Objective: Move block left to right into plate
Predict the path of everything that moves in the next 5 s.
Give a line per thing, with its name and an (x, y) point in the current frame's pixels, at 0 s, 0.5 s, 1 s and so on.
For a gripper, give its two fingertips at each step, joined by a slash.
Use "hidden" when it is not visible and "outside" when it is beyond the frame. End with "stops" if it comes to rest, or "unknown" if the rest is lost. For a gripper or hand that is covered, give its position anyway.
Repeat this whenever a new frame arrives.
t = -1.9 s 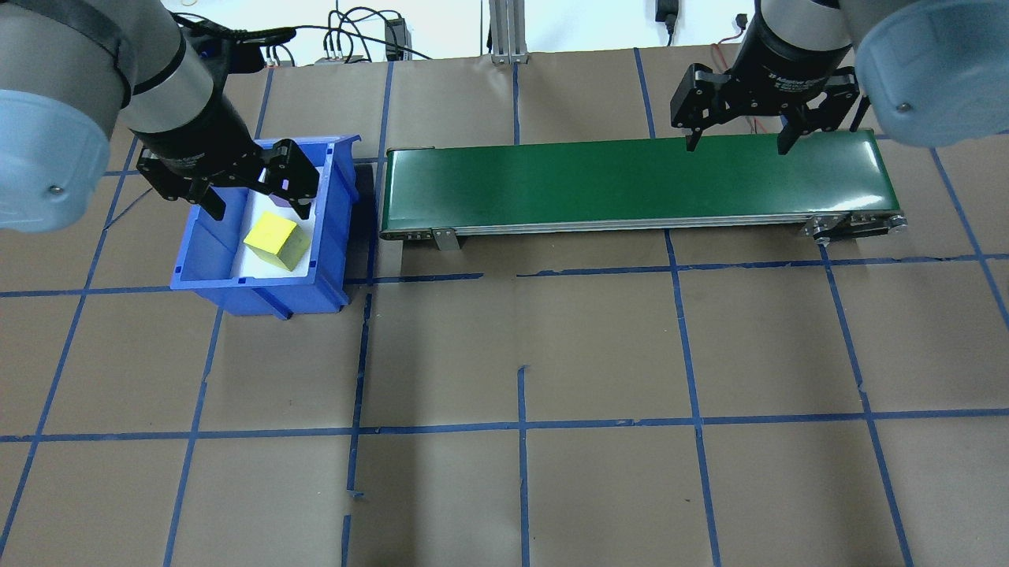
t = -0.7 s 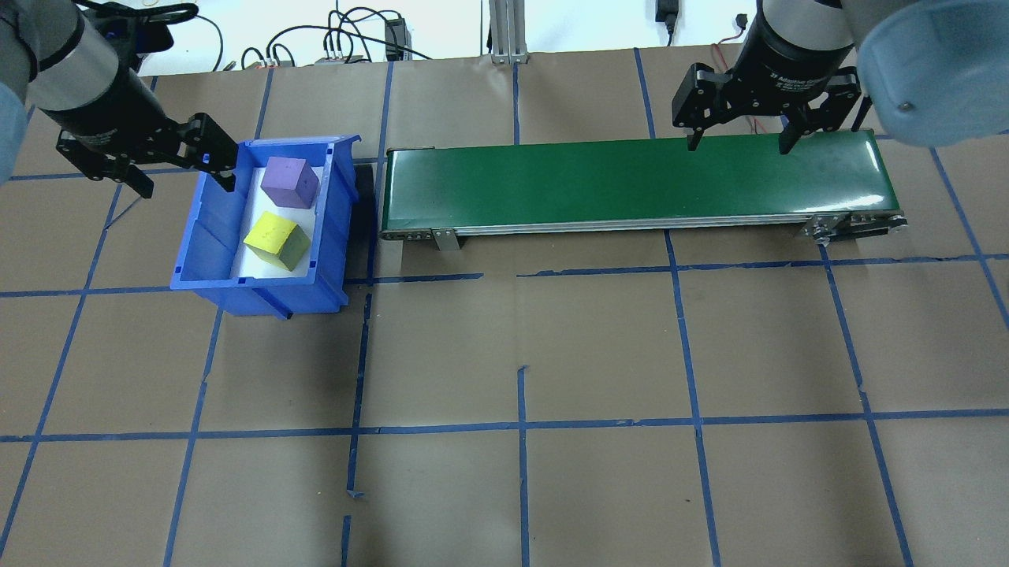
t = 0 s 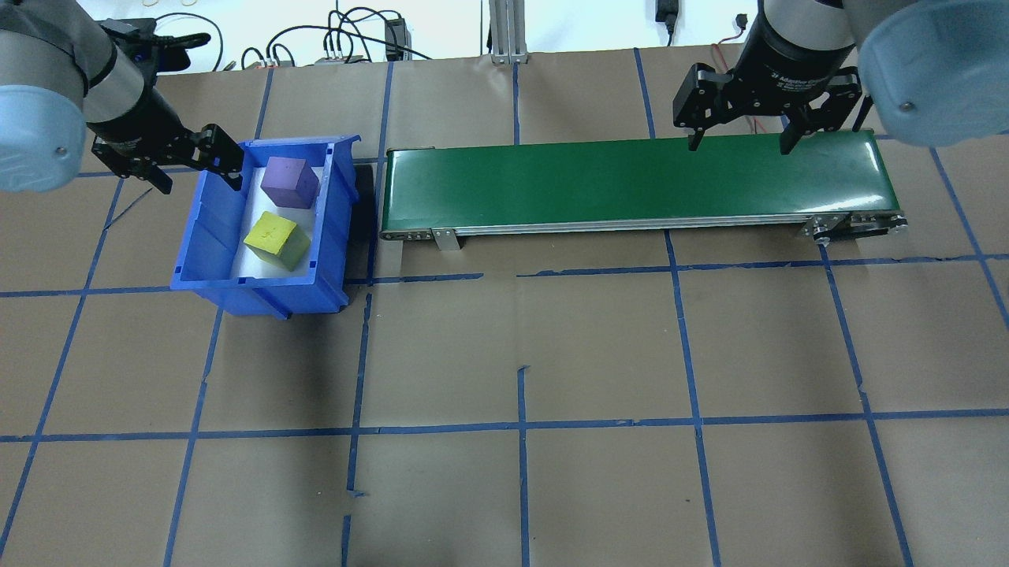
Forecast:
yellow block: (276, 241) (276, 241) (276, 241) (275, 241) (272, 240) (275, 241) (276, 241) (258, 208) (280, 172) (346, 162) (407, 177)
robot's left gripper: (169, 187)/(235, 184) (192, 200)/(251, 204) (213, 216)/(265, 227) (225, 218)/(274, 232) (234, 220)/(282, 233) (248, 226)/(296, 236) (272, 236)/(281, 238) (260, 210)/(264, 211) (257, 148)/(262, 149) (341, 146)/(346, 147) (384, 162)/(429, 171)

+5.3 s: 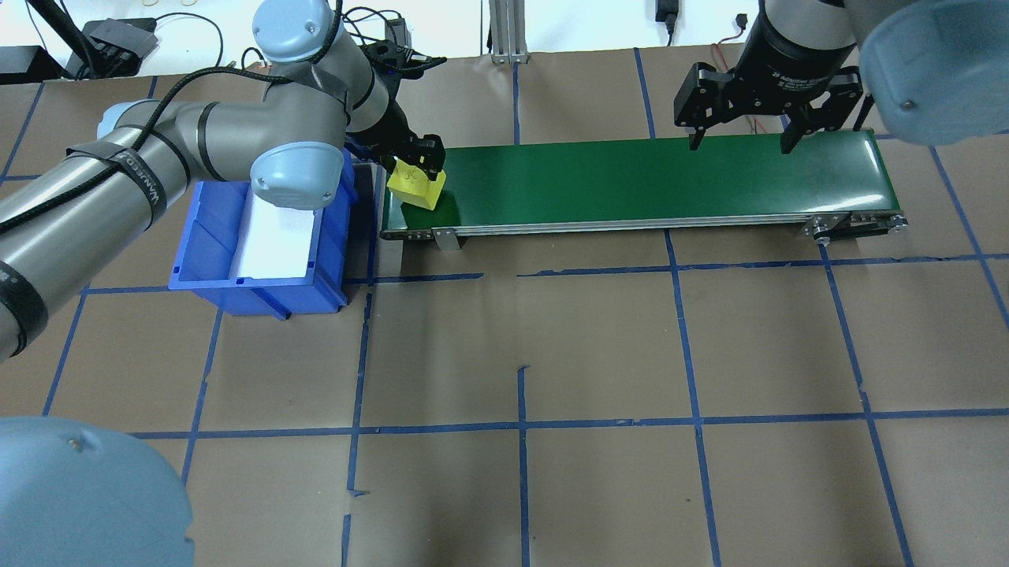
yellow block: (416, 183) (435, 181) (456, 178) (476, 176) (499, 176) (520, 175) (541, 174) (561, 173) (584, 172) (605, 171) (627, 170)
purple block: hidden (288, 183) (288, 183) (288, 183) (288, 183) (288, 183) (288, 183) (288, 183) (286, 180) (281, 162) (291, 137)
robot's left gripper: (387, 165)/(440, 174) (357, 158)/(414, 169) (297, 160)/(359, 170) (235, 159)/(297, 169) (198, 169)/(258, 179) (226, 174)/(281, 181) (240, 163)/(292, 170) (253, 168)/(303, 173) (287, 185)/(296, 186) (275, 162)/(282, 162) (284, 129)/(292, 130)
robot's right gripper: (695, 143)/(780, 147) (695, 143)/(780, 147) (695, 142)/(781, 146) (698, 141)/(783, 146) (698, 141)/(783, 146) (718, 137)/(804, 141) (753, 134)/(837, 136) (791, 135)/(865, 135) (787, 118)/(853, 119) (760, 118)/(820, 124) (753, 122)/(812, 130)

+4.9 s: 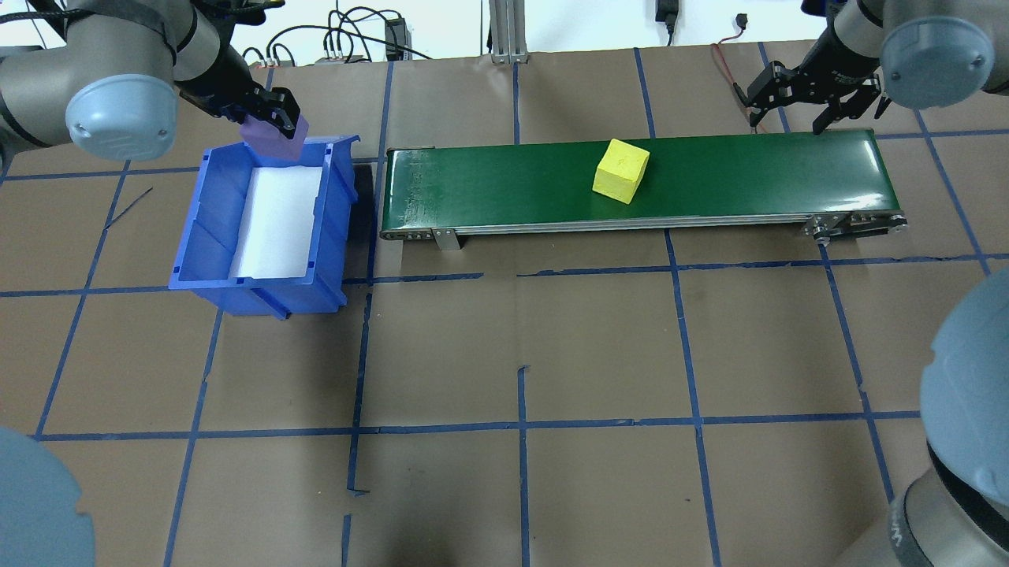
yellow block: (621, 170) (641, 170) (660, 170) (684, 168) (702, 167) (721, 167) (739, 166) (749, 168) (799, 159) (955, 178) hidden
purple block: (274, 135) (329, 143) (371, 160) (411, 173) (432, 173) (450, 172) (474, 170) (495, 170) (512, 169) (537, 168) (557, 167)
robot's left gripper: (272, 132)/(280, 133) (328, 141)/(336, 142) (374, 159)/(397, 163) (381, 162)/(434, 170) (357, 147)/(414, 157) (310, 153)/(374, 164) (243, 173)/(315, 181) (213, 178)/(291, 186) (200, 187)/(281, 196) (206, 197)/(285, 205) (212, 198)/(290, 206)
robot's right gripper: (753, 122)/(812, 130) (754, 122)/(814, 131) (755, 122)/(815, 130) (755, 119)/(815, 129) (741, 122)/(799, 142) (724, 127)/(778, 150) (716, 135)/(764, 156) (728, 161)/(753, 171) (783, 155)/(809, 161) (961, 191)/(990, 193) outside

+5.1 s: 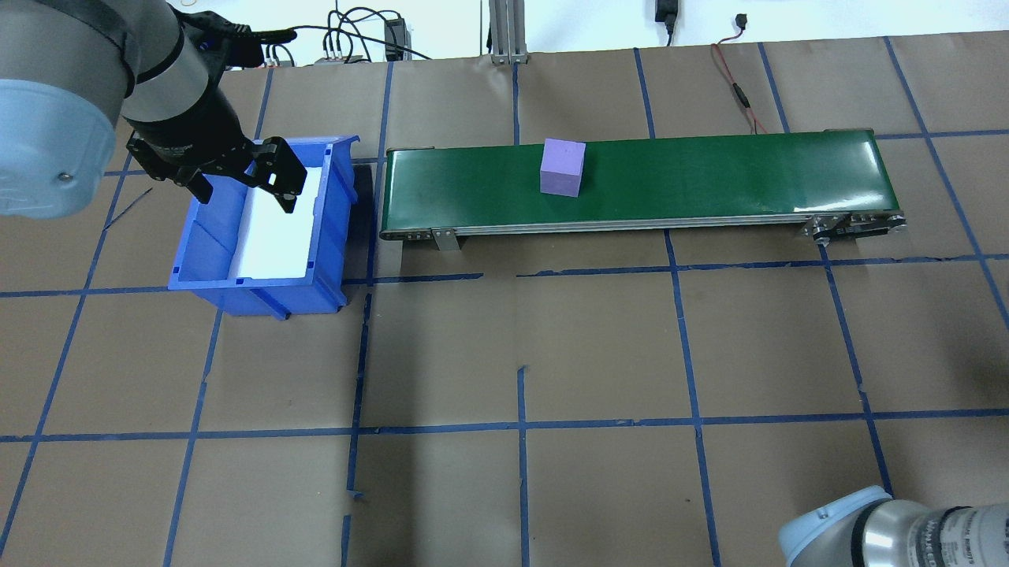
purple block: (563, 167) (585, 165) (605, 165) (627, 164) (648, 164) (670, 162) (691, 161) (713, 160) (735, 159) (751, 159) (766, 161)
robot's left gripper: (212, 197)/(290, 206) (209, 195)/(288, 206) (203, 188)/(282, 202) (226, 193)/(306, 195) (206, 184)/(285, 195) (200, 181)/(279, 195) stops
robot's right gripper: outside outside outside outside outside outside (973, 148)/outside (813, 131)/(877, 132) (741, 136)/(799, 143) (722, 133)/(775, 143) (728, 154)/(776, 161)

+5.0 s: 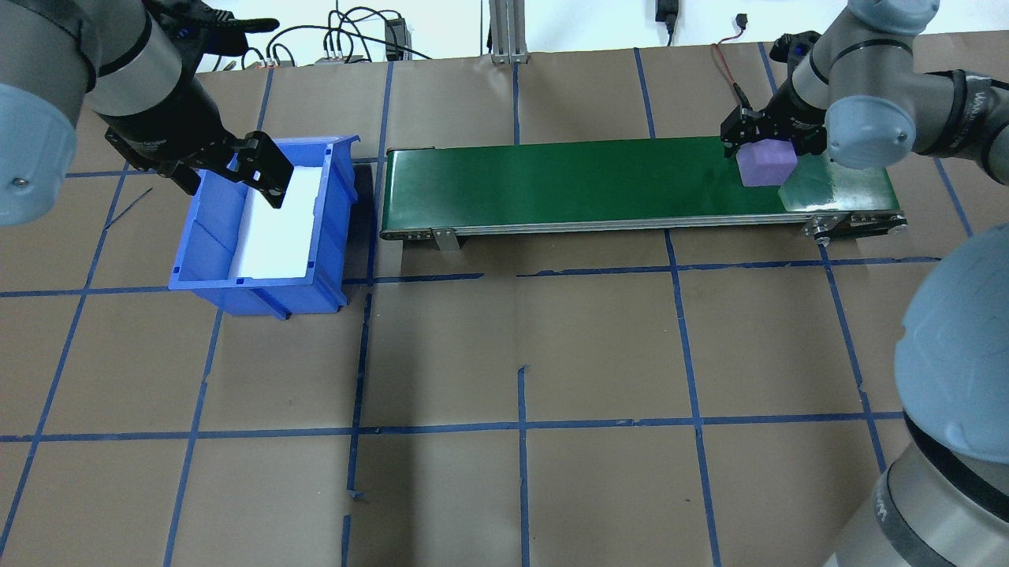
purple block: (766, 161) (773, 163) (872, 153) (1001, 189) hidden hidden hidden hidden hidden hidden hidden
robot's right gripper: (728, 154)/(776, 161) (752, 167)/(778, 170) (841, 154)/(870, 156) outside outside outside outside outside outside (868, 154)/(962, 160) (698, 175)/(788, 190)

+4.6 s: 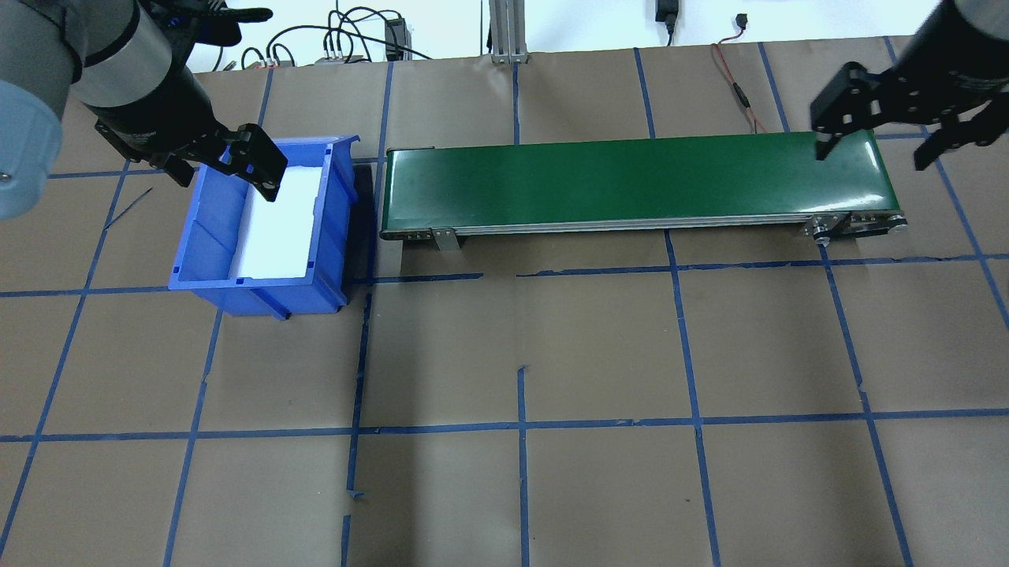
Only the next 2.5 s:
robot's right gripper: (833, 154)/(927, 162) (692, 177)/(782, 191) stops

